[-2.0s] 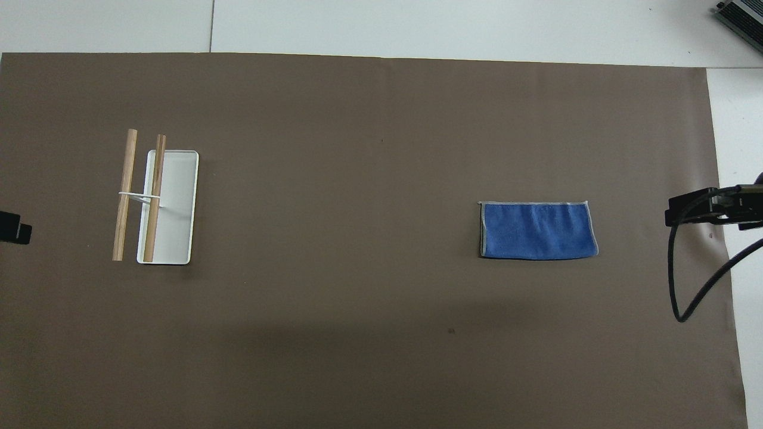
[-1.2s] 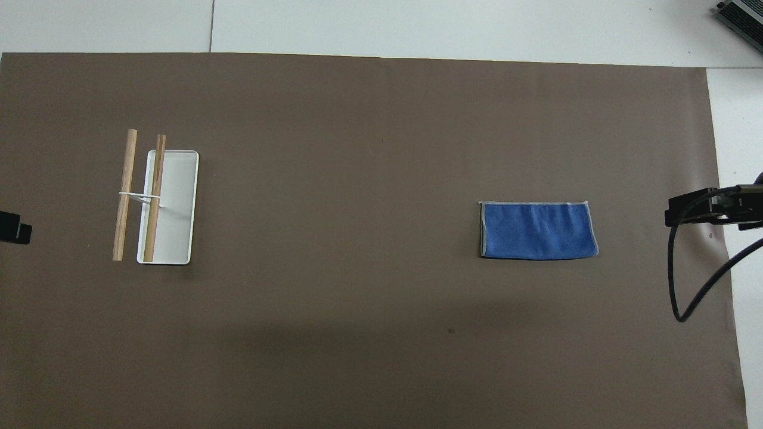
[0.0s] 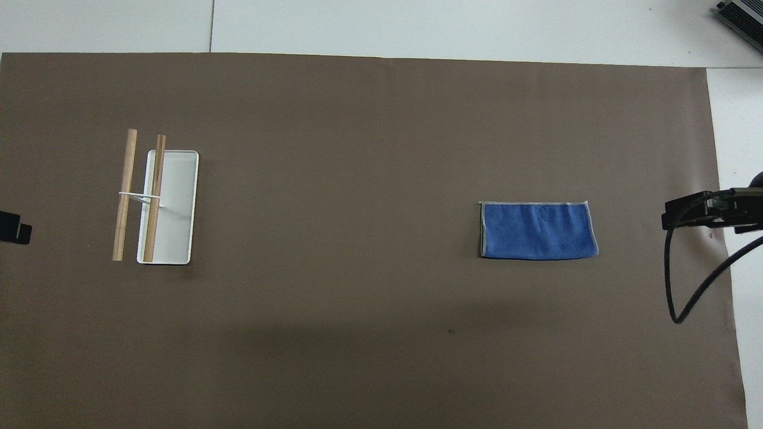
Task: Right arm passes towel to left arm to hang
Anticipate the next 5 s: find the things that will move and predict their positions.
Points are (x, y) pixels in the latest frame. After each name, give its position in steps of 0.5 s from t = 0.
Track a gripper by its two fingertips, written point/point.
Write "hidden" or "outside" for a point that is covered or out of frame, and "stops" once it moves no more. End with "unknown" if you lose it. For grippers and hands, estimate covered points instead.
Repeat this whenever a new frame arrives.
robot's right gripper: (735, 226)/(667, 222) (735, 226)/(667, 222) (741, 222)/(672, 218) (724, 212)/(659, 209) (636, 208)/(582, 209) (590, 217)/(545, 218) (561, 213)/(519, 215) (556, 218)/(516, 220) (555, 220)/(515, 222) stops

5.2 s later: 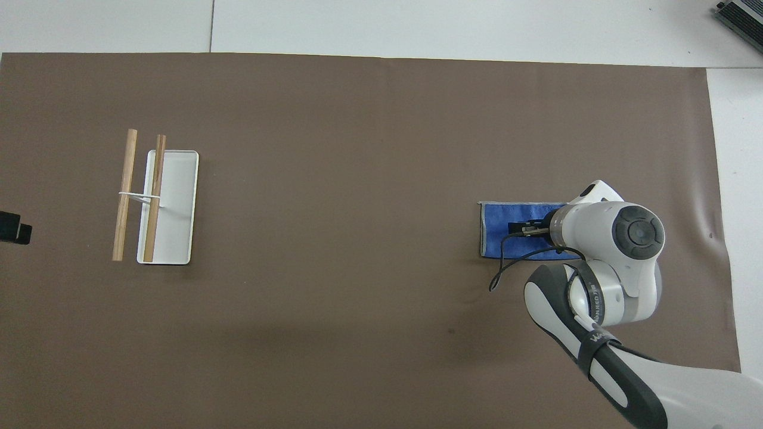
blue towel: (538, 230) (538, 230) (536, 226) (526, 219) (495, 192) (470, 176) (424, 166) (371, 150) (358, 140) (341, 143) (339, 145)
robot's left gripper: (20, 234)/outside (20, 234)/outside (20, 234)/outside (20, 234)/outside (20, 234)/outside (22, 233)/outside (62, 236)/outside (161, 217)/(107, 248) (252, 178)/(217, 232) (313, 138)/(298, 205) (317, 120)/(307, 185)
robot's right gripper: (553, 224)/(514, 226) (550, 224)/(515, 226) (537, 222)/(527, 222) (526, 216)/(523, 216) (504, 184)/(502, 184) (471, 169)/(469, 168) (421, 163)/(420, 161) (385, 150)/(384, 148) (372, 135)/(373, 132) (350, 146)/(350, 143) (350, 145)/(350, 143)

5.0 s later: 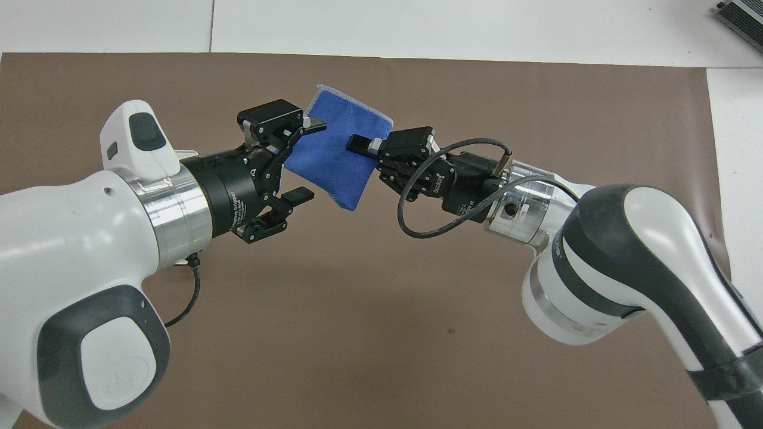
blue towel: (339, 145) (337, 145) (338, 145) (339, 147) (339, 152) (321, 166) (256, 173) (211, 180) (166, 186) (133, 192) (131, 195)
robot's left gripper: (317, 121)/(307, 186) (323, 107)/(316, 172) (325, 117)/(322, 152) (322, 132)/(322, 133) (321, 131)/(321, 133) (305, 137)/(305, 138) (238, 143)/(238, 144) (179, 149)/(179, 150) (128, 156)/(128, 157) (88, 161)/(89, 163) (73, 170)/(74, 171)
robot's right gripper: (350, 145)/(350, 143) (350, 145)/(350, 143) (350, 145)/(350, 143) (351, 145)/(351, 141) (374, 153)/(371, 119) (428, 143)/(409, 115) (490, 136)/(454, 123) (546, 152)/(499, 159) (622, 163)/(565, 166) (700, 184)/(635, 170) (743, 204)/(676, 191)

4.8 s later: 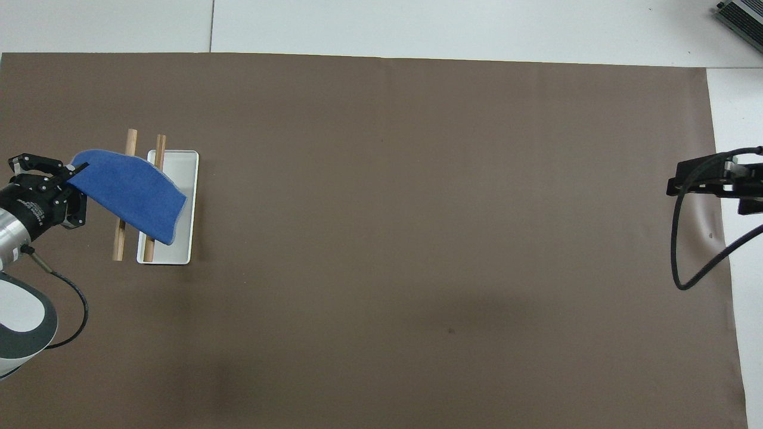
blue towel: (131, 194) (130, 197) (131, 196) (134, 195) (147, 194) stops
robot's left gripper: (81, 165)/(82, 166) (68, 173)/(69, 174) (51, 166)/(74, 187) (23, 169)/(60, 199) outside/(36, 204) (26, 151)/(50, 202) (134, 140)/(129, 193) (142, 144)/(96, 183) (119, 179)/(51, 183) (107, 190)/(36, 186) (100, 211)/(29, 203)
robot's right gripper: (740, 206)/(673, 188) (731, 208)/(665, 200) (737, 211)/(670, 202) (743, 210)/(674, 204) (748, 212)/(680, 206) (747, 216)/(679, 210) (736, 213)/(669, 208) stops

